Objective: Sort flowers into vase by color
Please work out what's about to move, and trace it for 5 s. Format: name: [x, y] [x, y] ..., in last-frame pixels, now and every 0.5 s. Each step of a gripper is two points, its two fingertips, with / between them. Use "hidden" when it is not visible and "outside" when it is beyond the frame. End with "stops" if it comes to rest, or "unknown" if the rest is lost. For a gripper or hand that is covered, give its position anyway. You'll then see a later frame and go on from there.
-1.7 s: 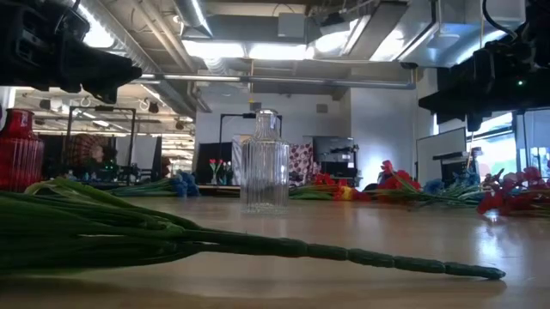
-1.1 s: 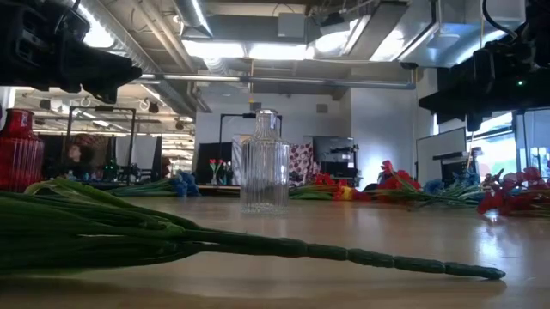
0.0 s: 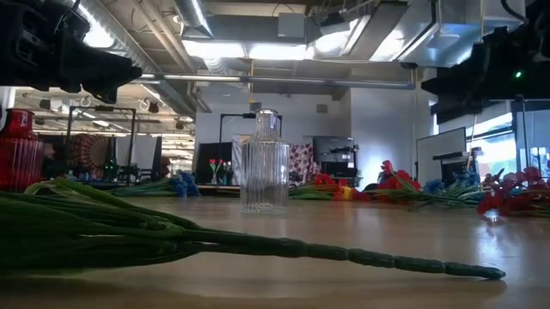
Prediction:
red flower bunch: [394, 186] [394, 186] [394, 186] [394, 186] [391, 190] [385, 189] [362, 137] [334, 71] [306, 16] [277, 9] [269, 18]
red flower bunch: [299, 188] [299, 188] [299, 188] [299, 188] [299, 188] [299, 188] [294, 188] [287, 188] [282, 188] stops
robot's left gripper: [139, 70]/[129, 63] [139, 70]/[129, 63] [139, 70]/[129, 63] [139, 70]/[129, 63] [139, 70]/[129, 63] [139, 70]/[129, 63] [139, 70]/[129, 63] [139, 70]/[129, 63] [139, 70]/[129, 63] [139, 70]/[129, 63] [136, 33]/[125, 22]
robot's right gripper: [421, 80]/[421, 80] [408, 111]/[408, 112] [396, 144]/[398, 145] [398, 167]/[421, 170] [399, 187]/[420, 190] [379, 173]/[400, 177] [388, 197]/[407, 196] [360, 168]/[361, 169] outside outside [254, 12]/[255, 16]

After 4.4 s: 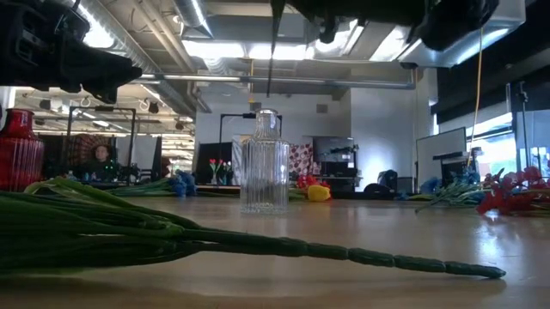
red flower bunch: [278, 7] [270, 15] [266, 30] [274, 41] [281, 53] [287, 62] stops
red flower bunch: [282, 188] [282, 188] [282, 188] [282, 188] [282, 188] [282, 188] [282, 188] [282, 188] [283, 177] [284, 160] hidden
leafy bouquet with thick green stem: [163, 235] [163, 235] [163, 235] [163, 235] [163, 235] [163, 235] [162, 237] [157, 238] [159, 240] [176, 243] [176, 243]
robot's left gripper: [139, 70]/[129, 63] [138, 50]/[127, 40] [119, 5]/outside [167, 55]/[162, 44] [218, 100]/[223, 96] [233, 135]/[239, 133] [252, 171]/[259, 171] [249, 193]/[254, 192] [252, 195]/[253, 195] [258, 109]/[258, 109] outside
robot's right gripper: outside [256, 4]/[257, 7] [251, 21]/[257, 31] [279, 9]/[286, 27] [311, 34]/[311, 49] [333, 35]/[335, 56] [341, 24]/[343, 51] [342, 28]/[344, 54] [342, 29]/[344, 54] [356, 15]/[353, 40] outside

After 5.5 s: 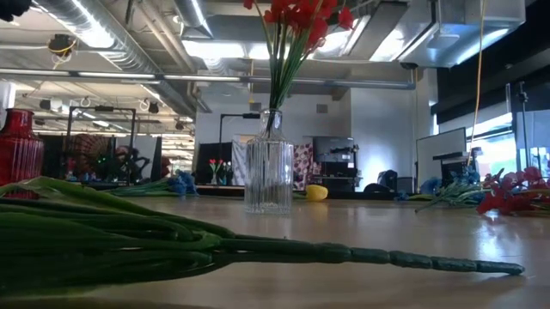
red flower bunch: hidden hidden [213, 6] [238, 9] [254, 7] [268, 11] [270, 19] [266, 27] [266, 33] [268, 38] [269, 44]
robot's left gripper: outside outside outside outside outside outside [160, 6]/outside outside [180, 11]/outside outside [208, 11]/outside
robot's right gripper: outside outside outside outside outside outside outside [241, 16]/[246, 20] [246, 22]/[262, 34] outside outside

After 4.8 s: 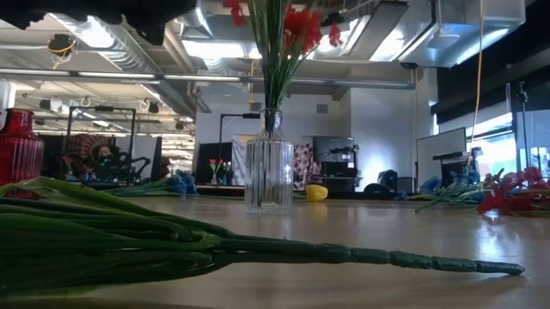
red flower bunch: [524, 196] [524, 196] [524, 196] [524, 196] [519, 199] [487, 199] [438, 196] [423, 198] [417, 185] [400, 108] [421, 26]
robot's left gripper: [197, 1]/outside [213, 24]/[205, 12] outside outside outside outside outside outside outside [158, 1]/outside [174, 2]/outside
robot's right gripper: outside outside [402, 3]/[414, 20] outside outside [451, 159]/[451, 159] [412, 158]/[416, 161] [462, 173]/[468, 172] [454, 217]/[457, 213] [388, 93]/[389, 95] outside

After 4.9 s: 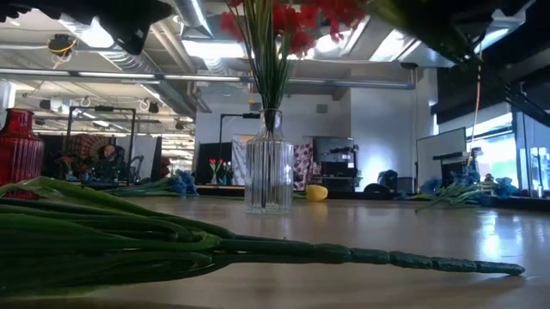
clear ribbed glass vase: [269, 165] [269, 165] [269, 165] [268, 165] [273, 165] [290, 165] [297, 165] [301, 165] [304, 165] [304, 165] [329, 164]
red flower bunch: [278, 69] [278, 69] [278, 69] [275, 70] [273, 69] [282, 69] [288, 68] [292, 67] [296, 66] [297, 67] [318, 60]
red flower bunch: [266, 47] [266, 47] [266, 47] [264, 48] [269, 49] [282, 49] [288, 48] [292, 48] [296, 47] [298, 47] [322, 43]
red flower bunch: [421, 26] hidden [299, 13] [289, 19] [286, 25] [292, 31] [297, 34] [301, 36] [305, 38] [307, 41] [330, 38]
robot's left gripper: [170, 6]/outside [183, 6]/outside [198, 31]/[188, 15] [200, 35]/[190, 19] [202, 37]/[193, 21] [199, 20]/[192, 5] [194, 17]/[187, 1] [200, 29]/[196, 15] [202, 40]/[199, 28] [205, 72]/[207, 65] [176, 116]/[184, 114]
robot's right gripper: [407, 4]/[406, 5] outside outside outside outside [279, 4]/[280, 6] [277, 35]/[281, 40] outside [299, 18]/[299, 19] [302, 34]/[304, 38] outside

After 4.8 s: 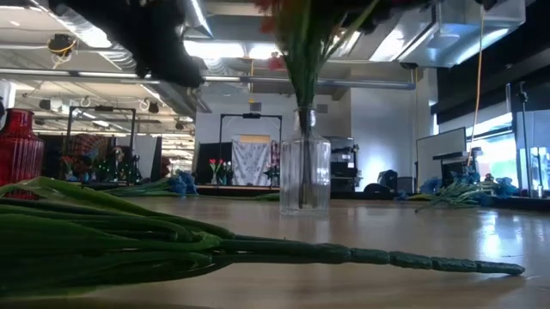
clear ribbed glass vase: [305, 166] [364, 162] [384, 161] [403, 160] [406, 160] [406, 160] [405, 160] [404, 160] [381, 157] [341, 153] [310, 150]
red flower bunch: [299, 67] [347, 50] [369, 44] [392, 37] [396, 36] [396, 36] [395, 36] [395, 36] [374, 36] [338, 37] [309, 38]
red flower bunch: [301, 47] [354, 37] [376, 33] [399, 28] [403, 27] [403, 27] [402, 27] [402, 27] [381, 28] [344, 28] [315, 28]
red flower bunch: [309, 41] [361, 34] [384, 30] [408, 27] [412, 26] [412, 26] [411, 26] [412, 26] [391, 26] [354, 26] [325, 26]
robot's left gripper: [197, 88]/[202, 84] [168, 141]/[177, 140] [191, 135]/[199, 132] [222, 91]/[225, 85] [251, 39]/[244, 25] [336, 85]/[339, 63] [377, 89]/[387, 63] [403, 95]/[419, 71] [404, 95]/[412, 87] [345, 101]/[350, 95] [322, 94]/[325, 88]
robot's right gripper: outside/[306, 6] outside outside/[342, 1] outside outside outside outside outside outside outside outside/[338, 5]

